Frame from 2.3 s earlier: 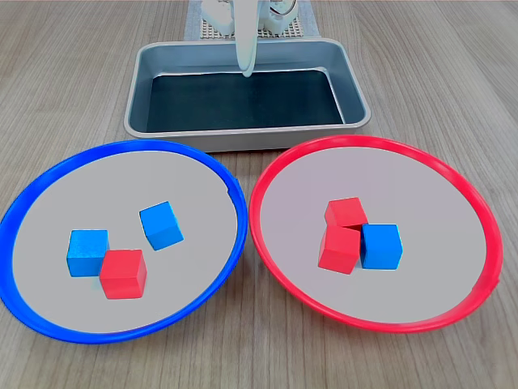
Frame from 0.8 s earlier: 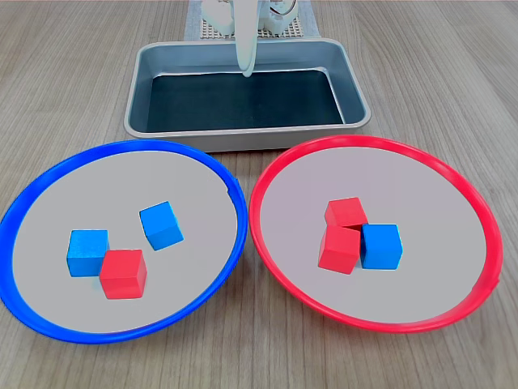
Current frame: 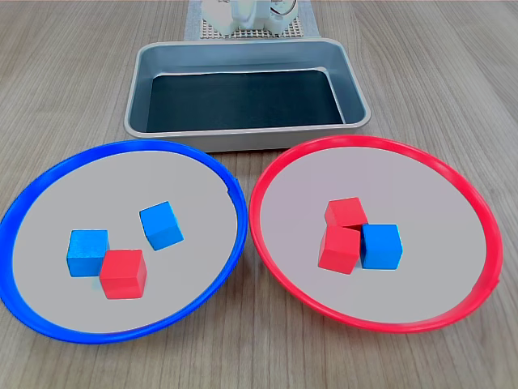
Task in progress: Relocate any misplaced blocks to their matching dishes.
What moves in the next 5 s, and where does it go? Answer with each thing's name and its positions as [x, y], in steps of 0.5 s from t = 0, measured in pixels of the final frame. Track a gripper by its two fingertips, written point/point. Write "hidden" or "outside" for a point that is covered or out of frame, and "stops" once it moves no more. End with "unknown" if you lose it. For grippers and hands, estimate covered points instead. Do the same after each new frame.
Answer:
blue cube: [381, 246] [381, 246] [381, 246] [381, 246] [381, 246] [381, 246] [381, 246] [381, 249] [380, 247] [378, 244] [374, 235]
red cube: [346, 217] [346, 217] [346, 217] [346, 217] [346, 217] [346, 217] [338, 218] [337, 218] stops
white robot gripper: [246, 28]/[243, 20] [256, 56]/[252, 51] [280, 159]/[278, 156] [376, 206]/[384, 206] [378, 209]/[389, 232] [378, 214]/[391, 256] [369, 223]/[376, 275] [374, 230]/[382, 282] [380, 232]/[388, 280] [385, 233]/[393, 276] [378, 227]/[386, 266]

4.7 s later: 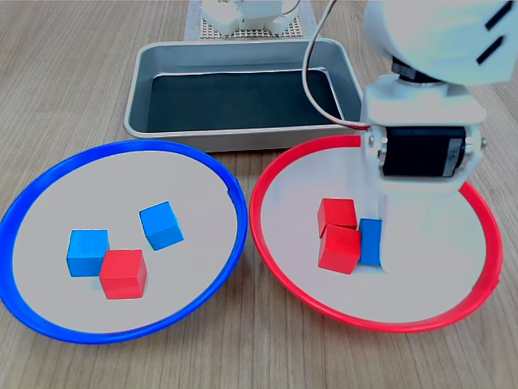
blue cube: [378, 242] [372, 229] [379, 194] [183, 201] [188, 231] [193, 260] [164, 257] [159, 256] stops
white robot gripper: [387, 233]/[395, 274] [372, 222]/[380, 260] [392, 191]/[400, 222] [195, 199]/[187, 232] [200, 212]/[201, 246] [206, 225]/[215, 261] [175, 212]/[167, 243] [128, 207]/[114, 235] [115, 222]/[103, 259] [115, 235]/[105, 276] [118, 243]/[110, 288]

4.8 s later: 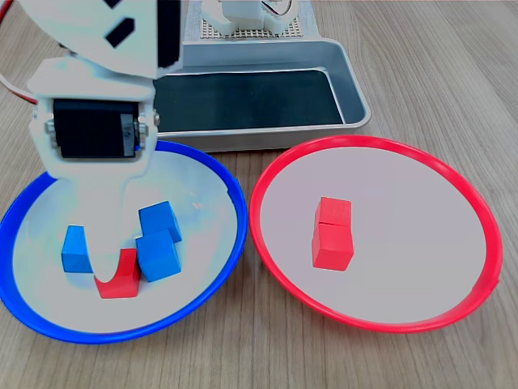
blue cube: [159, 256] [159, 256] [159, 256] [159, 256] [159, 256] [159, 256] [164, 254] [175, 250] stops
red cube: [117, 273] [118, 273] [119, 273] [117, 275] [118, 275] [118, 274] [124, 264] [154, 232] [316, 219] [398, 218] [373, 235]
red cube: [333, 217] [333, 217] [333, 217] [333, 217] [333, 217] [333, 217] [333, 217] [333, 217] [333, 217] [328, 216] [320, 215]
blue cube: [84, 250] [84, 250] [84, 250] [82, 248] [85, 250] [86, 248] [91, 246] [100, 246] stops
white robot gripper: [115, 238]/[105, 280] [122, 250]/[117, 301] [131, 251]/[128, 301] [114, 252]/[106, 302] [117, 255]/[110, 307] [118, 256]/[110, 307] [122, 249]/[112, 295] [154, 225]/[143, 266] [300, 208]/[323, 251] [374, 206]/[415, 247] [348, 222]/[398, 257]

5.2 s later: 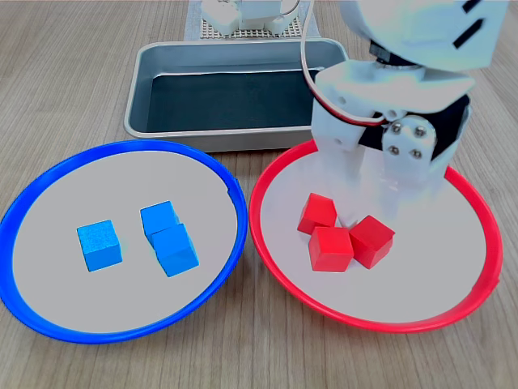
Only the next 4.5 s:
white robot gripper: [345, 223]/[406, 260] [332, 164]/[382, 200] [271, 91]/[281, 86] [258, 43]/[258, 31] [256, 52]/[253, 42] [255, 63]/[252, 56] [251, 75]/[247, 68] stops

